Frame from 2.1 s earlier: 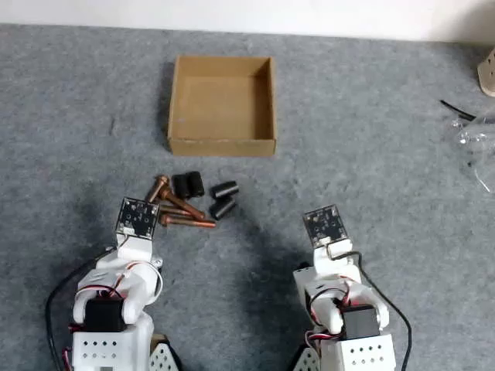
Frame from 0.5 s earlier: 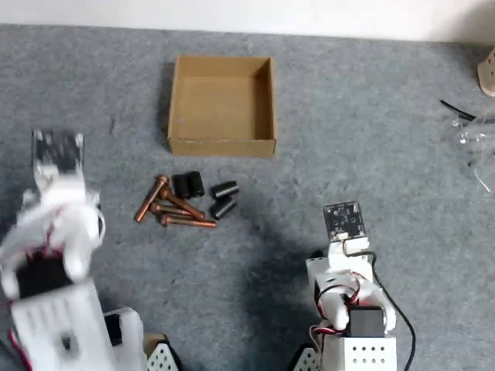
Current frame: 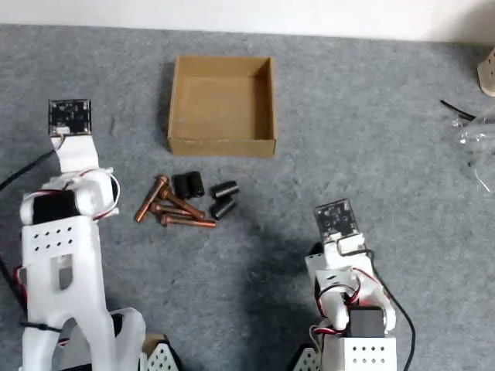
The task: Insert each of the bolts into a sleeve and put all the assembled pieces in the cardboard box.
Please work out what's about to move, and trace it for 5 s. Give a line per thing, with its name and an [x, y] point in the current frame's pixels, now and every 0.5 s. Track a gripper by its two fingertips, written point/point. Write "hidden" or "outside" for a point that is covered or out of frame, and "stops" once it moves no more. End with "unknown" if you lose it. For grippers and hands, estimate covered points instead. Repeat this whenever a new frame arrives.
black sleeve: [223, 207] [223, 207] [223, 207] hidden hidden [223, 208] [225, 215] [230, 220] [231, 224] [231, 227] [232, 230]
left gripper: [87, 195]/[97, 194] [92, 200]/[103, 198] [94, 203]/[104, 201] [92, 203]/[102, 202] [92, 203]/[102, 202] [92, 203]/[102, 202] [91, 204]/[101, 202] [90, 204]/[101, 202] [98, 202]/[110, 201] [107, 200]/[121, 199] [120, 196]/[137, 198]
right gripper: [316, 245]/[340, 240] [285, 230]/[308, 221] [246, 215]/[263, 200] [214, 217]/[227, 198] [215, 210]/[228, 192] [219, 205]/[233, 186] [221, 207]/[233, 186] [224, 211]/[233, 188] [225, 213]/[233, 190] stops

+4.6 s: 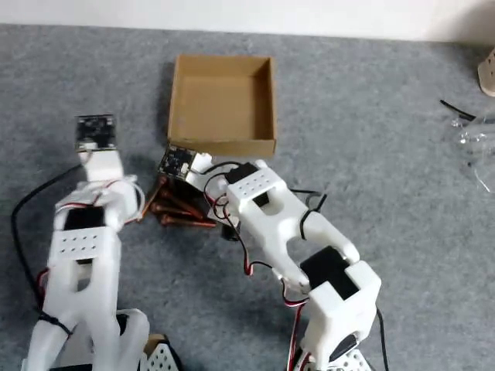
copper bolt: [152, 198] [152, 198] [152, 198] [151, 197] [151, 198] [152, 199] hidden hidden hidden [67, 151] [116, 156]
left gripper: [108, 199]/[124, 199] [122, 196]/[140, 198] [137, 192]/[156, 197] [144, 192]/[162, 200] [146, 195]/[159, 201] [148, 195]/[156, 200] [131, 174]/[140, 179] [110, 166]/[120, 168] [88, 162]/[100, 161] [67, 158]/[80, 154] [114, 164]/[128, 161]
right gripper: [225, 214]/[233, 191] [226, 212]/[233, 192] [226, 210]/[233, 193] [227, 209]/[234, 194] [227, 209]/[234, 194] [227, 209]/[234, 194] [227, 203]/[235, 188] [230, 204]/[240, 190] [233, 206]/[245, 193] stops

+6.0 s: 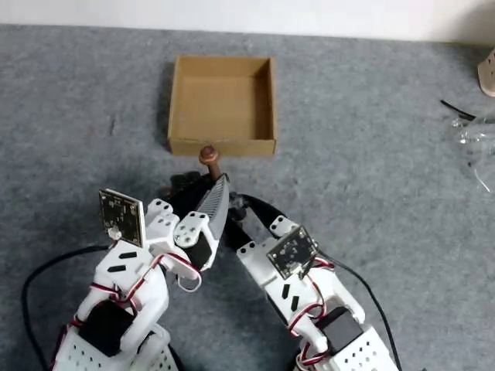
copper bolt: [213, 165] [213, 166] [213, 166] [215, 167] [220, 168] [228, 175] [234, 198] [237, 206] [237, 206] [243, 204] [250, 202]
black sleeve: [236, 207] [236, 208] [235, 208] [235, 209] [236, 208] [238, 207] [238, 207] [238, 208] [238, 208] [243, 205] [250, 204]
left gripper: [210, 174]/[224, 175] [211, 174]/[225, 174] [211, 173]/[225, 174] [213, 174]/[227, 175] [217, 176]/[231, 177] [221, 178]/[237, 179] [219, 183]/[246, 187] [207, 180]/[246, 185] [152, 162]/[175, 162] [132, 181]/[137, 182] [123, 188]/[128, 190]
right gripper: [228, 210]/[241, 196] [228, 211]/[241, 196] [228, 211]/[241, 197] [228, 211]/[242, 197] [228, 210]/[242, 197] [228, 208]/[242, 195] [228, 207]/[243, 194] [227, 206]/[243, 194] [227, 206]/[243, 194] [232, 203]/[247, 192] [239, 201]/[255, 191]

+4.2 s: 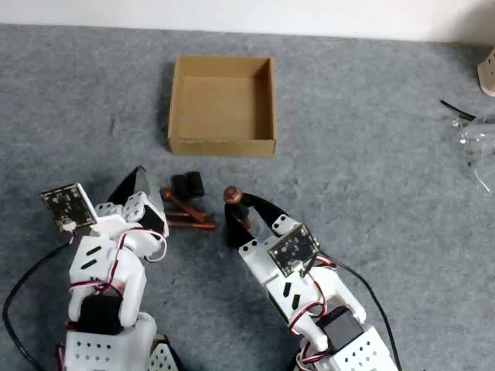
copper bolt: [237, 206] [246, 202] [253, 202] [253, 183] [258, 110] [274, 97] hidden hidden hidden hidden [254, 117]
black sleeve: [238, 208] [246, 203] [253, 204] [253, 185] [259, 113] hidden hidden hidden hidden hidden [256, 124]
left gripper: [139, 166]/[145, 169] [128, 190]/[132, 192] [120, 186]/[125, 189] stops
right gripper: [227, 206]/[243, 194] [234, 201]/[251, 190] [242, 201]/[258, 192] [244, 184]/[260, 175] [250, 114]/[266, 106] [267, 101]/[282, 96] [259, 106]/[277, 100] [251, 112]/[272, 105] [244, 133]/[267, 125] [236, 166]/[263, 156] [229, 196]/[258, 185]

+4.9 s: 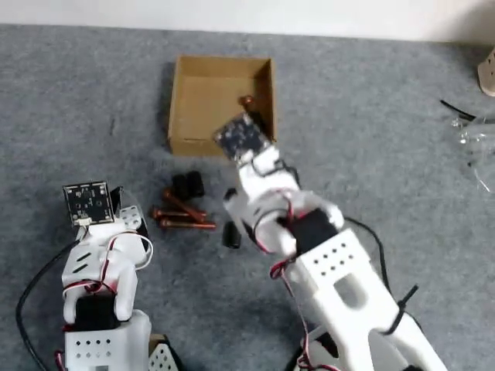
left gripper: [121, 187]/[125, 189] [121, 186]/[125, 189] [121, 186]/[125, 188] [121, 185]/[125, 188] [121, 185]/[125, 188] [121, 185]/[125, 188] [121, 185]/[125, 188] [121, 185]/[125, 188] [123, 187]/[128, 189] [131, 191]/[138, 192] [145, 200]/[159, 196]
right gripper: [230, 192]/[259, 180] [225, 214]/[254, 204] [220, 236]/[250, 229] [217, 248]/[245, 245] [220, 241]/[244, 240] [222, 234]/[245, 234] [224, 233]/[244, 234] [233, 230]/[250, 232] [243, 224]/[260, 226] [251, 220]/[268, 223] [256, 219]/[273, 221]

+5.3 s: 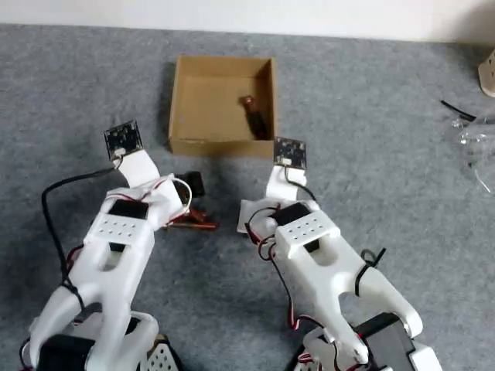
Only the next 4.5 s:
copper bolt: [183, 206] [183, 206] [183, 206] [179, 207] [173, 204] [159, 186] [145, 167] [162, 162] [180, 157] [200, 162]
left gripper: [154, 206]/[171, 198] [161, 209]/[180, 198] [169, 211]/[186, 200] [170, 210]/[183, 202] [167, 205]/[178, 201] [153, 187]/[165, 185] [139, 169]/[153, 169] [159, 165]/[173, 164] [178, 162]/[194, 159] [196, 166]/[214, 164]
right gripper: [260, 218]/[277, 220] [260, 218]/[277, 220] [260, 218]/[277, 220] [260, 218]/[277, 220] [261, 218]/[278, 220] [264, 217]/[282, 219] [268, 216]/[285, 217] [242, 221]/[257, 215] [217, 226]/[229, 213] [211, 225]/[222, 210]

